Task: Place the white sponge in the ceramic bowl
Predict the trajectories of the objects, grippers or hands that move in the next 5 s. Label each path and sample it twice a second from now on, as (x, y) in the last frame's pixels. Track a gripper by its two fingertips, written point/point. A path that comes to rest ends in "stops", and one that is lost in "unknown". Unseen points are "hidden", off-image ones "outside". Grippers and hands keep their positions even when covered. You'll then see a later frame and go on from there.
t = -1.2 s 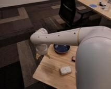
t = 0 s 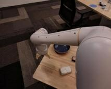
robot's right gripper: (39, 59)/(50, 57) (39, 59)/(50, 57) (39, 59)/(50, 57) (39, 59)/(50, 57) (39, 59)/(50, 58) (42, 61)/(52, 58) (49, 59)/(60, 56) (60, 62)/(68, 56) (58, 64)/(62, 55) (60, 65)/(63, 56) (63, 66)/(64, 56)

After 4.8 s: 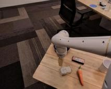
white sponge: (66, 70) (66, 70) (66, 70) (66, 70) (66, 71) (66, 71) (64, 65) (62, 55) (63, 53) (62, 47) (61, 45)
robot's right gripper: (62, 66)/(63, 56) (67, 69)/(65, 59) (68, 72)/(63, 62) (68, 74)/(63, 64) (68, 75)/(63, 65) (67, 74)/(63, 66) (64, 65)/(63, 65) (62, 56)/(62, 55) (63, 53)/(63, 53) (61, 46)/(61, 46) (62, 47)/(60, 43)

